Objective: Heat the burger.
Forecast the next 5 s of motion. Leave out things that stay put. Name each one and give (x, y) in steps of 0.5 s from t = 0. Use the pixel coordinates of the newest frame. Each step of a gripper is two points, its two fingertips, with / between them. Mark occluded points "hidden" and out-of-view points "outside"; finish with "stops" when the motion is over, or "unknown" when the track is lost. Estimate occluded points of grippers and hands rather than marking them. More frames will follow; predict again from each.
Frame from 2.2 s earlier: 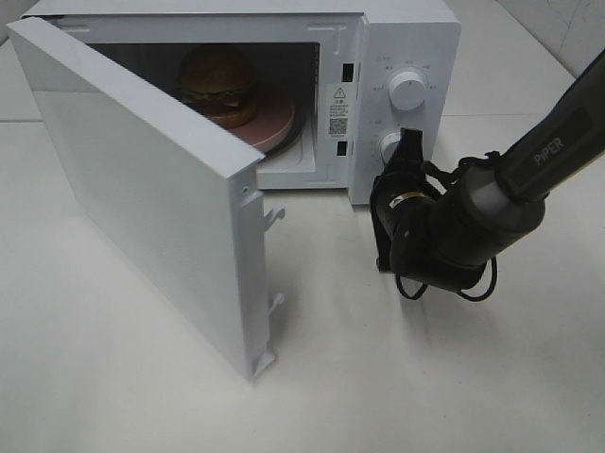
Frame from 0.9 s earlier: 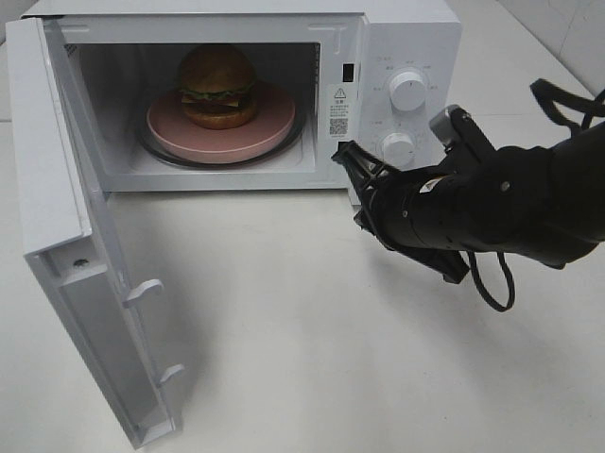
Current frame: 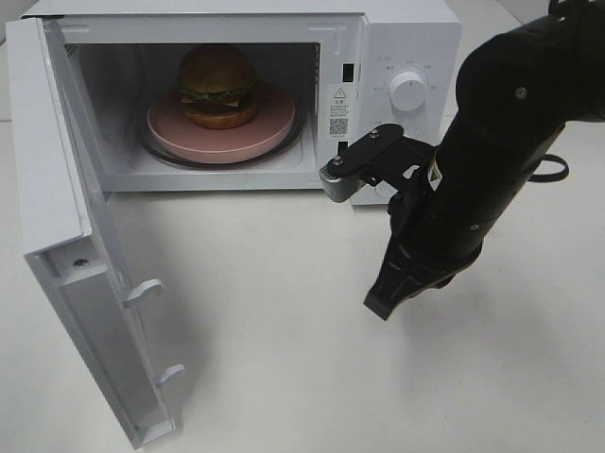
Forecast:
pink plate: (221, 121) (221, 121) (221, 121) (221, 121) (221, 121) (221, 121) (221, 121) (221, 121) (223, 122) (222, 125) (222, 137)
burger: (217, 87) (217, 87) (217, 87) (217, 87) (217, 87) (217, 87) (217, 87) (217, 87) (220, 87) (218, 90) (216, 100)
right gripper: (401, 219)/(397, 230) (396, 196)/(398, 256) (363, 163)/(374, 244) (318, 137)/(332, 227) (270, 106)/(283, 193) (249, 104)/(258, 185) (232, 104)/(238, 177) (232, 117)/(237, 173) (234, 136)/(236, 167) (234, 153)/(236, 165) (241, 166)/(243, 177)

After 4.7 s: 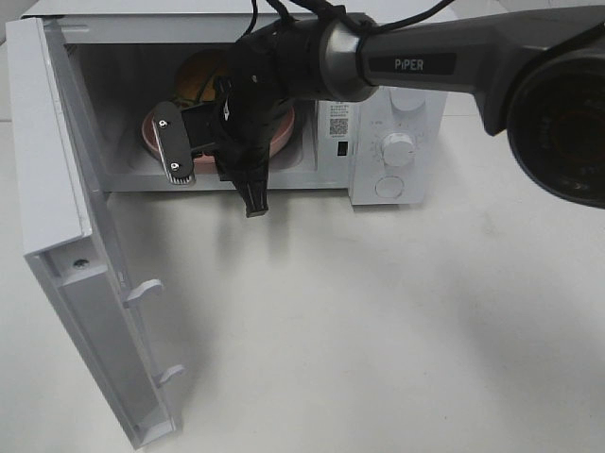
pink plate: (218, 127) (224, 143) (235, 159) (275, 180) (318, 200) (379, 221) (469, 233) (576, 221) (603, 221) hidden hidden
burger: (214, 93) (218, 105) (227, 118) (265, 133) (307, 146) (366, 159) (456, 164) (569, 154) hidden hidden hidden
right gripper: (233, 156)/(235, 167) (246, 173)/(248, 184) (268, 187)/(270, 198) (321, 206)/(324, 218) (382, 226)/(385, 240) (462, 251)/(465, 266) (553, 262)/(555, 279) outside outside (603, 278)/(603, 293) (600, 301)/(596, 314)

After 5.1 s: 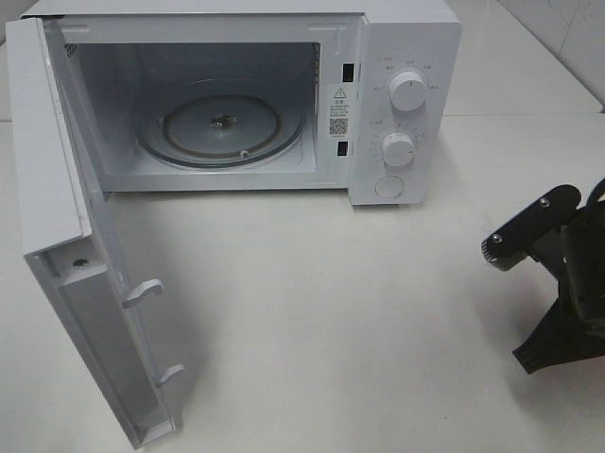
right gripper: (599, 307)/(594, 320) (583, 310)/(578, 322) (591, 288)/(571, 342) (601, 247)/(565, 312) outside outside outside outside outside outside outside

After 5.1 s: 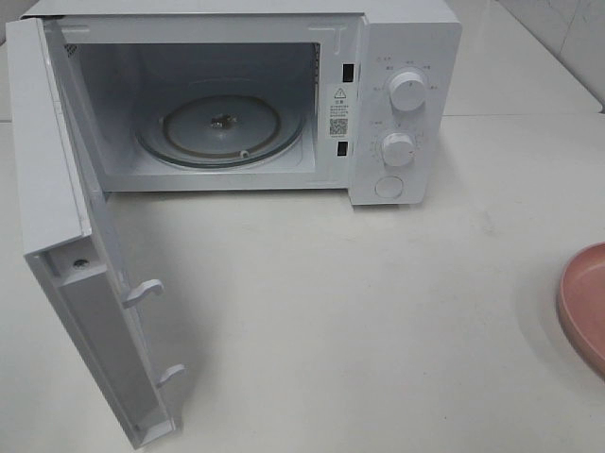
white microwave door: (78, 221) (78, 221) (78, 221) (78, 221) (78, 221) (86, 216) (130, 193) (169, 163) (198, 121) stops
left gripper: outside outside outside outside outside outside outside (150, 147)/(157, 152) (250, 120)/(257, 123) (297, 95)/(305, 98) (324, 87)/(332, 90)

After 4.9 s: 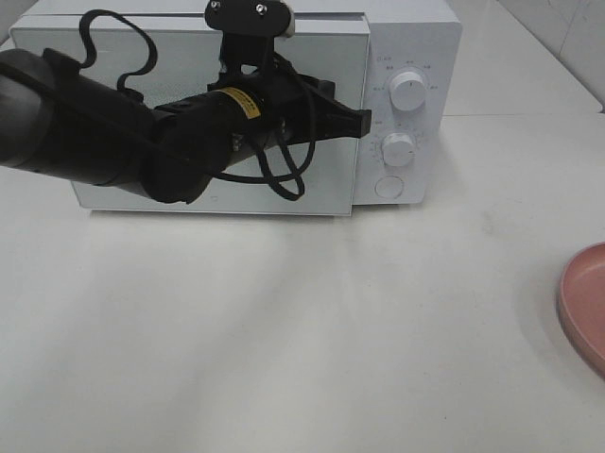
left gripper: (325, 88)/(333, 91) (321, 84)/(330, 87) (301, 78)/(308, 81) (236, 143)/(280, 162) (171, 208)/(252, 244) (132, 247)/(235, 293) outside outside outside outside outside

